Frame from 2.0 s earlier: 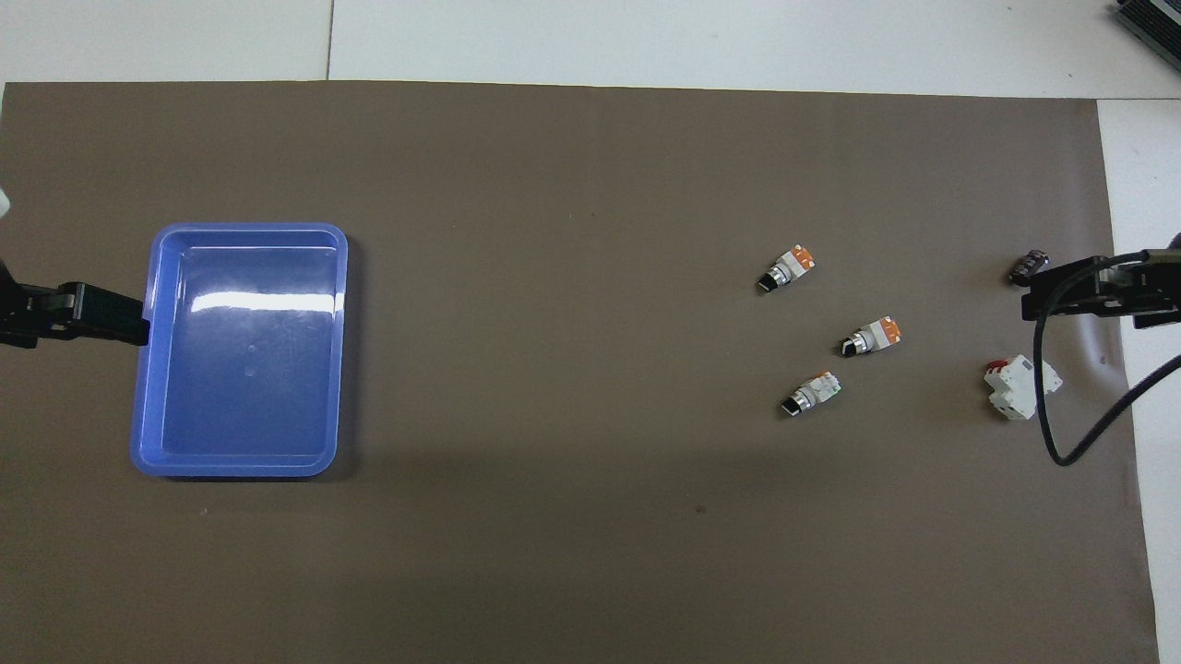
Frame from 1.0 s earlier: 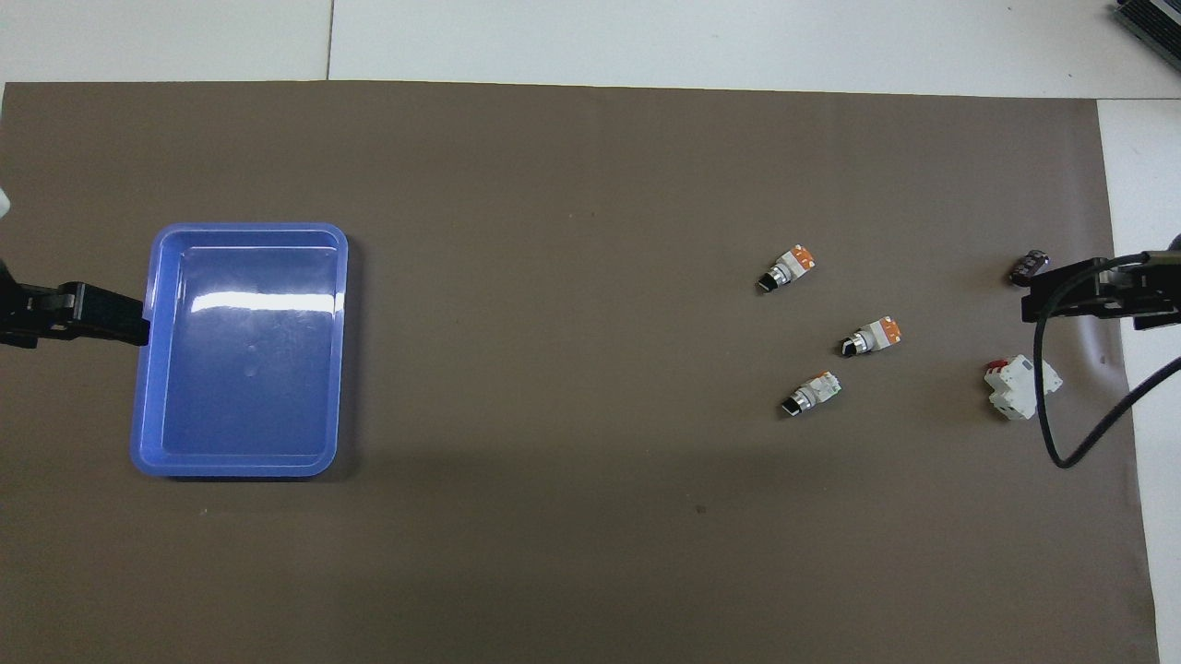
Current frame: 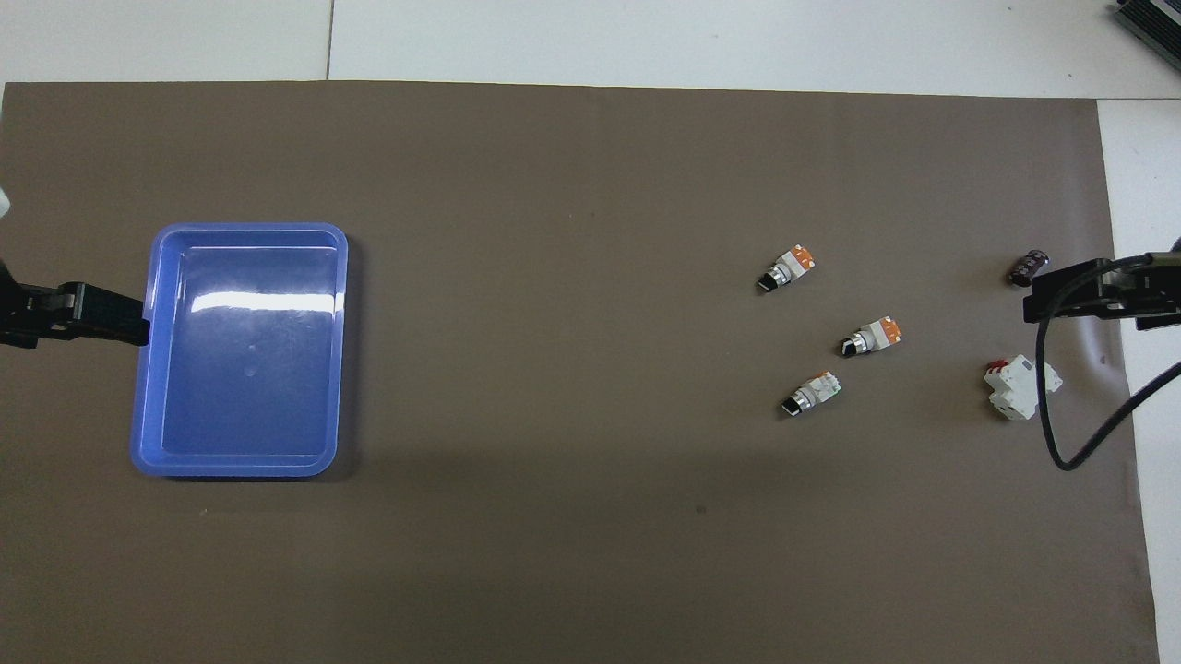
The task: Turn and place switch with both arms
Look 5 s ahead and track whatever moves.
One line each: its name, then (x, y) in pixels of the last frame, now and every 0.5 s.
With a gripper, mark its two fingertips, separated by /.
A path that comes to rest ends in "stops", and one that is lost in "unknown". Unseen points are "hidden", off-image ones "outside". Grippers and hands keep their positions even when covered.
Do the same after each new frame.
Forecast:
white and orange selector switch with black knob: (812, 393) (812, 393) (812, 393) (812, 393) (812, 393) (812, 393) (812, 393) (812, 393) (812, 393) (813, 396) (760, 369)
robot's left gripper: (138, 332)/(33, 336) (138, 330)/(33, 333) (136, 310)/(31, 314) (129, 282)/(23, 285) (138, 256)/(33, 259) (168, 240)/(70, 242) (170, 246)/(73, 248) (179, 273)/(82, 275) (188, 284)/(93, 285) (190, 284)/(95, 284) (218, 290)/(128, 292)
robot's right gripper: (1138, 317)/(1032, 310) (1138, 318)/(1032, 311) (1079, 334)/(980, 309) (1026, 315)/(943, 348) (941, 344)/(915, 425) (914, 352)/(900, 432) (834, 326)/(849, 394) (810, 347)/(840, 406) (808, 365)/(834, 413) (812, 382)/(823, 403) (763, 351)/(776, 372)

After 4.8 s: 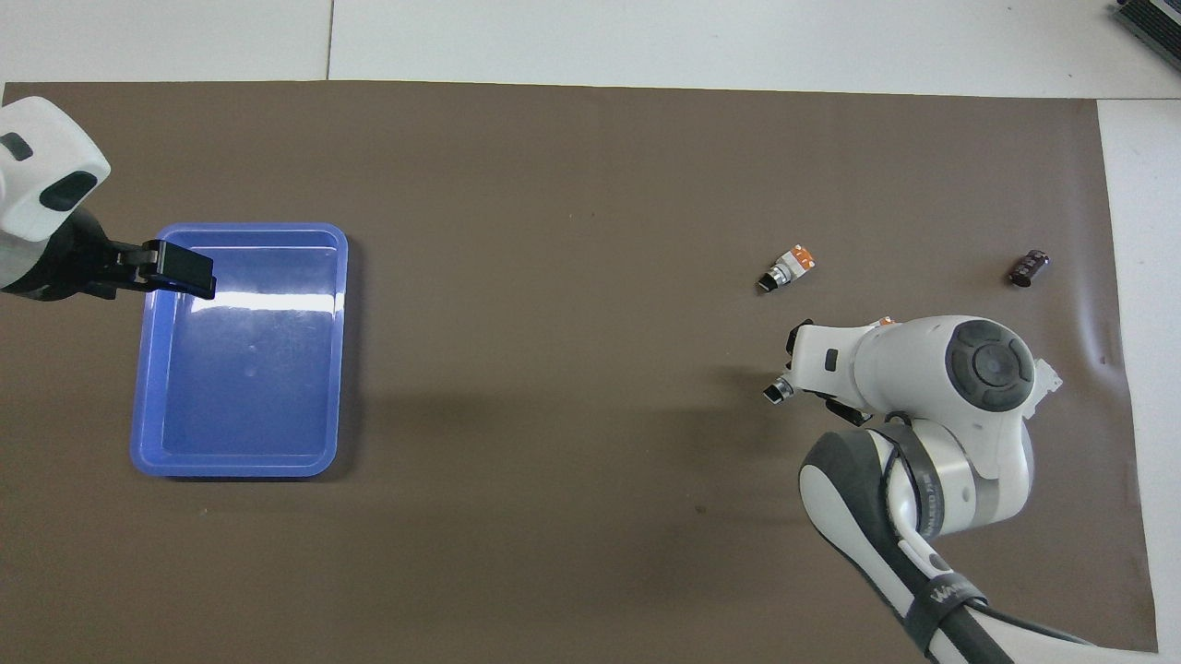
white and orange selector switch with black knob: (795, 382) (688, 342) (587, 332) (520, 353) (500, 356) (498, 356) (500, 354) (506, 350) stops
robot's left gripper: (203, 287)/(110, 287) (266, 301)/(194, 311) (365, 321)/(321, 351) (404, 315)/(381, 348) (429, 329)/(410, 364) (456, 333)/(442, 364) (462, 340)/(452, 363) (474, 338)/(469, 350) (472, 339)/(469, 348) stops
robot's right gripper: (794, 365)/(808, 384) (691, 323)/(700, 348) (560, 315)/(562, 348) (525, 335)/(526, 369) (513, 335)/(514, 368) (513, 334)/(514, 367) (513, 332)/(514, 366) (519, 326)/(519, 360) (519, 325)/(519, 359) stops

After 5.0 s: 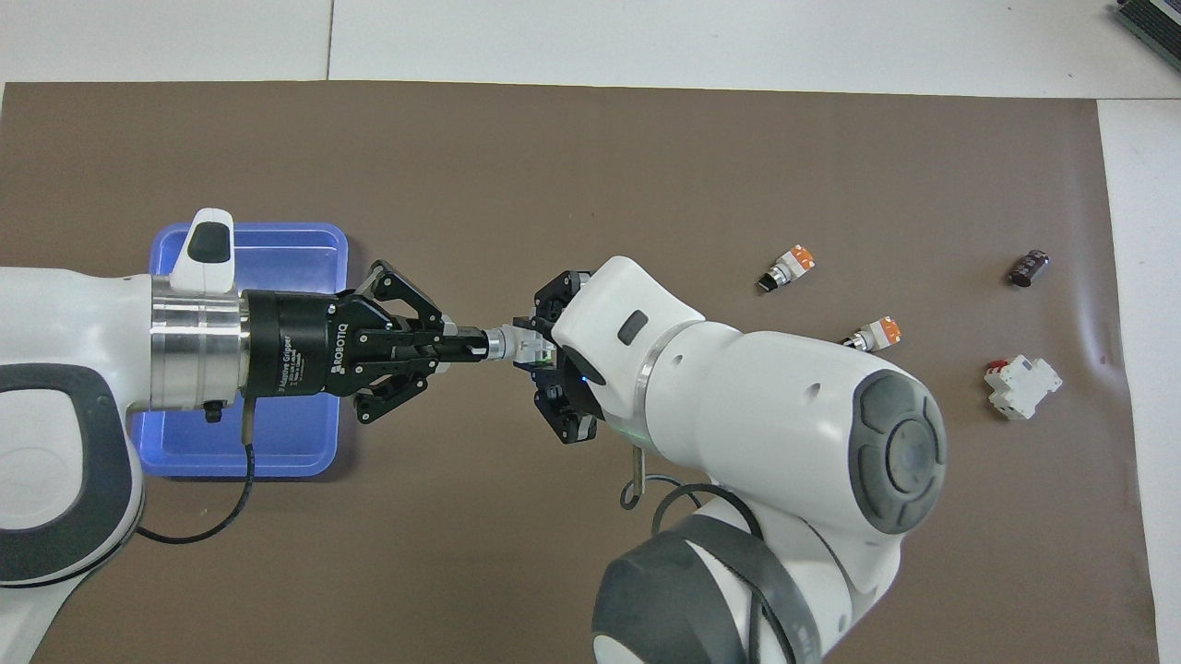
white and orange selector switch with black knob: (511, 345) (513, 337) (511, 334) (507, 335) (506, 336) (501, 331) (476, 326) (443, 326) (362, 324) (283, 341) (245, 369)
robot's left gripper: (477, 332)/(476, 343) (476, 326)/(477, 338) (471, 327)/(474, 337) (466, 329)/(471, 337) (465, 330)/(470, 337) (465, 330)/(470, 338) (444, 316)/(449, 324) (416, 322)/(419, 331) (324, 311)/(324, 321) (263, 331)/(258, 339) (222, 357)/(214, 361)
robot's right gripper: (525, 319)/(524, 352) (525, 314)/(524, 347) (521, 314)/(520, 347) (517, 314)/(516, 347) (516, 315)/(515, 347) (516, 315)/(515, 348) (530, 292)/(526, 386) (695, 222)/(671, 314) (853, 193)/(788, 257) (990, 237)/(901, 256) outside/(1087, 291)

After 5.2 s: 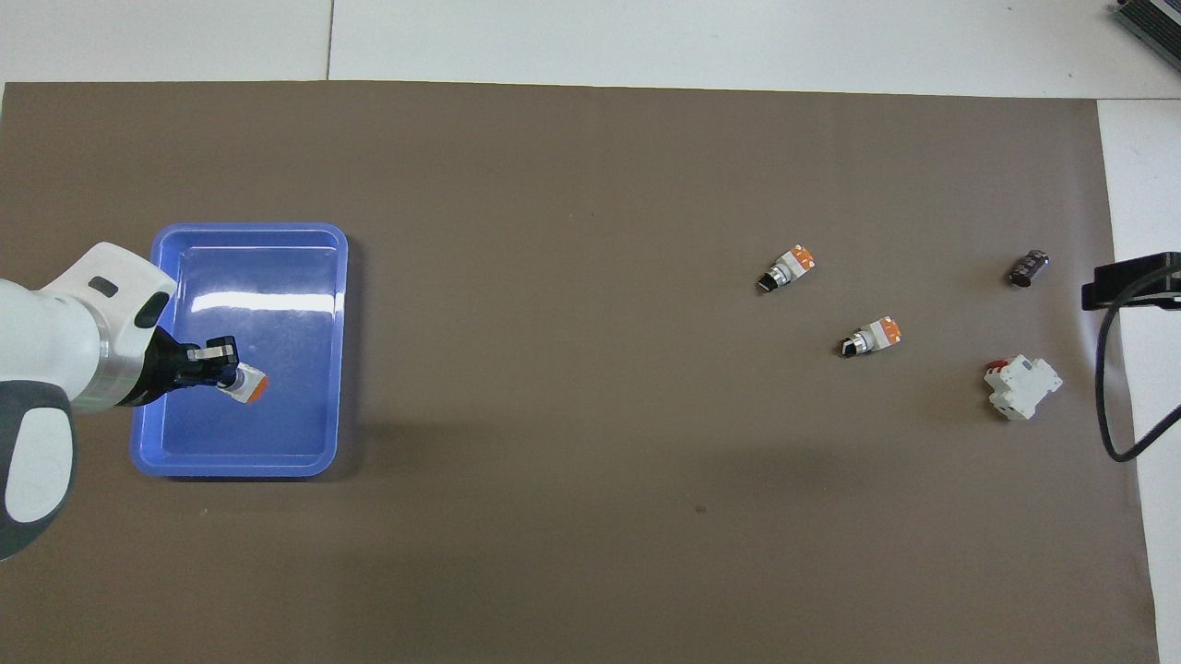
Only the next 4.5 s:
white and orange selector switch with black knob: (240, 380) (251, 393) stops
robot's left gripper: (225, 369)/(216, 372) (233, 390)/(225, 390) (240, 389)/(232, 388) (257, 395)/(217, 389) (249, 361)/(201, 351) (144, 322)/(44, 305) (123, 304)/(15, 288) (143, 303)/(46, 289) (143, 304)/(48, 290) (150, 275)/(59, 262)
robot's right gripper: outside/(1092, 297) outside/(1077, 323) outside/(1075, 323) (1176, 335)/(1070, 327) (1170, 338)/(1064, 331) (1167, 336)/(1060, 330) stops

